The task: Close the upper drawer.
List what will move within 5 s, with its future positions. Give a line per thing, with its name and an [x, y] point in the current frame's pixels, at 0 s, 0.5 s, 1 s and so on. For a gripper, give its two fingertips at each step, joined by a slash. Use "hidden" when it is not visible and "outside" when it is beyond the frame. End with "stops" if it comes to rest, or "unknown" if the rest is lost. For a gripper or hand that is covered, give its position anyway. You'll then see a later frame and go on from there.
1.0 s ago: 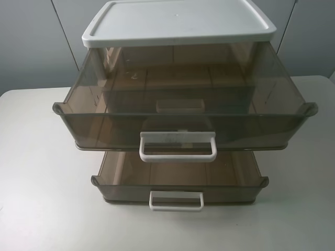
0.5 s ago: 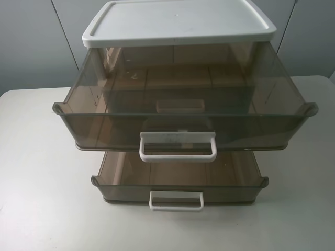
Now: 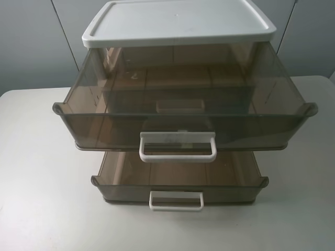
translucent brown drawer with white handle: [183, 95] [183, 95] [183, 95] [183, 95] [183, 94] [185, 86] [182, 72] [181, 67] [180, 64] [179, 61] [179, 55]
black robot gripper: outside [312, 66]/[331, 7] [199, 127]/[219, 52] [141, 195]/[166, 106] [140, 218]/[163, 139] [160, 185]/[183, 137] [164, 133]/[191, 111] [161, 132]/[192, 120] [158, 140]/[190, 135] [155, 148]/[189, 151] [162, 130]/[193, 134]

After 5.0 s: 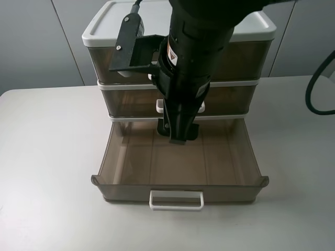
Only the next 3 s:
black robot gripper: [162, 130]/[193, 134] [146, 119]/[189, 137] [295, 40]/[334, 37] outside outside outside outside

